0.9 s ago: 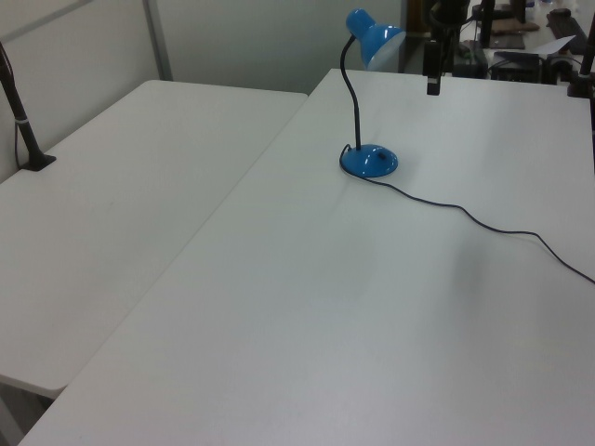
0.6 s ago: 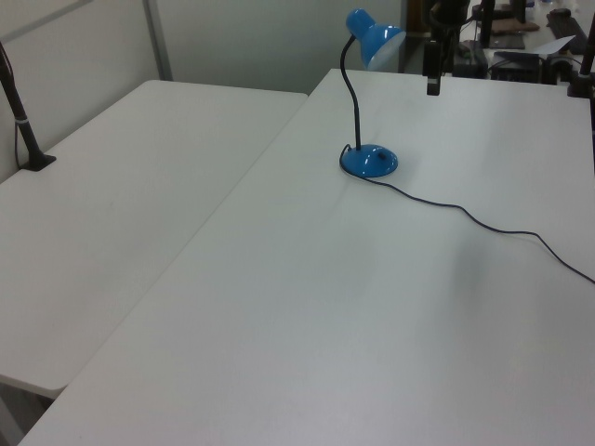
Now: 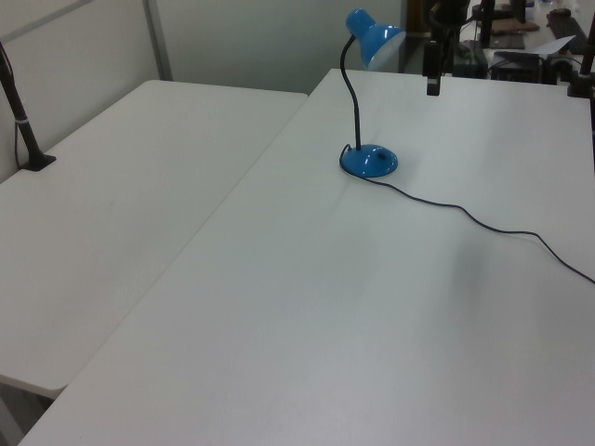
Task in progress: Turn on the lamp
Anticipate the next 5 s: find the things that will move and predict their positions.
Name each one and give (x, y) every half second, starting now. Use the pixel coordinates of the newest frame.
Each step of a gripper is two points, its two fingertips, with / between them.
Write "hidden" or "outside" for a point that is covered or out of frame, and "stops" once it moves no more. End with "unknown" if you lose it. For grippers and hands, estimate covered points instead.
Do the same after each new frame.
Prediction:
gripper: (447, 73)/(434, 94) (446, 73)/(434, 94) (444, 82)/(436, 96) (440, 91)/(440, 91) (440, 91)/(440, 91) (437, 92)/(437, 92) (431, 105)/(431, 105) (426, 128)/(426, 128) (406, 140)/(406, 140) (389, 146)/(389, 146) (383, 151)/(383, 152)

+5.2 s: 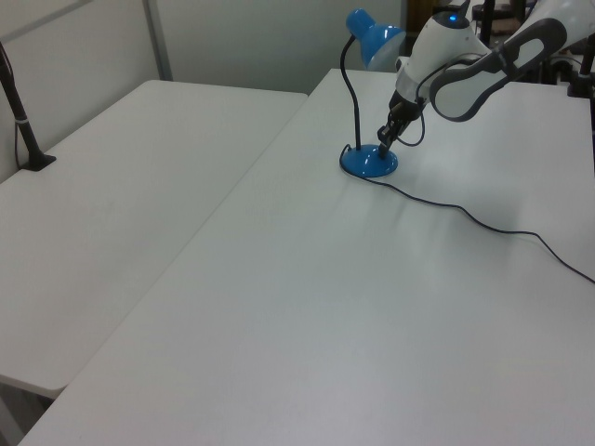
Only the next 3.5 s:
gripper: (383, 150)/(383, 150) (380, 150)/(380, 150) (380, 152)/(380, 152) (379, 152)/(379, 152) (378, 149)/(378, 149) (389, 152)/(389, 152) (409, 135)/(409, 135) (432, 99)/(425, 112)

